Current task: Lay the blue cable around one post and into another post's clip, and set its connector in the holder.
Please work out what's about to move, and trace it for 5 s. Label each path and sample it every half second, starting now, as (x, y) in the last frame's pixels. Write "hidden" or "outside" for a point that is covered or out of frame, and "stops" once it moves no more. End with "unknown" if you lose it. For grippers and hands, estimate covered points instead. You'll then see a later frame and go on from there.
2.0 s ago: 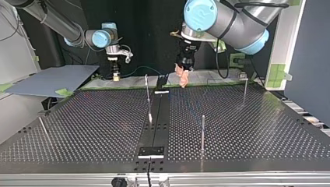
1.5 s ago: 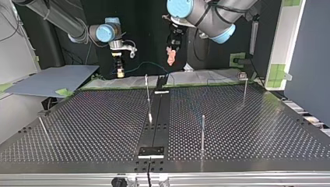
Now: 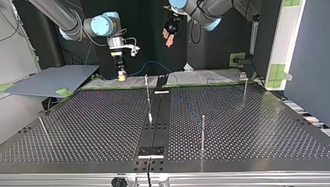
robot's left gripper: (168, 37) (163, 41) (155, 49) (150, 55) (151, 58) (152, 61) (153, 65) (152, 66) (157, 65) (159, 66) (160, 67)
robot's right gripper: (123, 77) (126, 77) (126, 77) (127, 77) (127, 77) (127, 77) (127, 77) (127, 77) (126, 77) (123, 73) (112, 73)

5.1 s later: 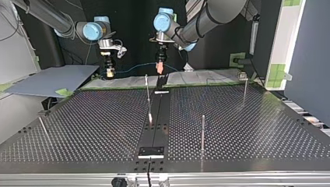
blue cable with connector: (183, 85) (181, 86) (180, 86) (180, 88) (180, 89) stops
robot's left gripper: (160, 67) (158, 68) (157, 71) (158, 76) (160, 79) (160, 83) (162, 85) (162, 87) (163, 86) (163, 82) (163, 73)
robot's right gripper: (111, 73) (112, 74) (112, 75) (111, 78) (111, 78) (111, 79) (111, 81) (109, 84) stops

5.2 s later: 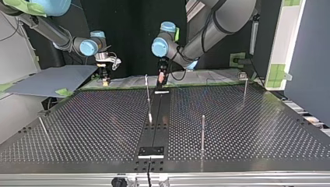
robot's left gripper: (162, 74) (156, 74) (154, 72) (155, 73) (159, 74) (153, 75) (146, 73) (144, 72) (146, 72) (150, 74) (150, 73)

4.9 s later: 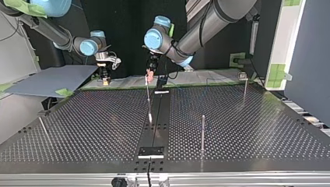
robot's left gripper: (150, 73) (150, 73) (156, 73) (174, 73) (185, 87) (208, 104) (210, 115) (206, 110) (208, 115) (207, 119) (211, 121)

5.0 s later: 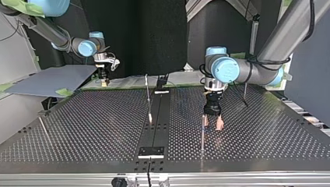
blue cable with connector: (176, 91) (174, 93) (172, 94) (169, 97) (165, 98) (163, 99) (160, 100) (158, 100) stops
robot's right gripper: (106, 83) (102, 89) (96, 94) (85, 101) (62, 110) (42, 107) (41, 102) (47, 104) (41, 104) (42, 106) (44, 109)

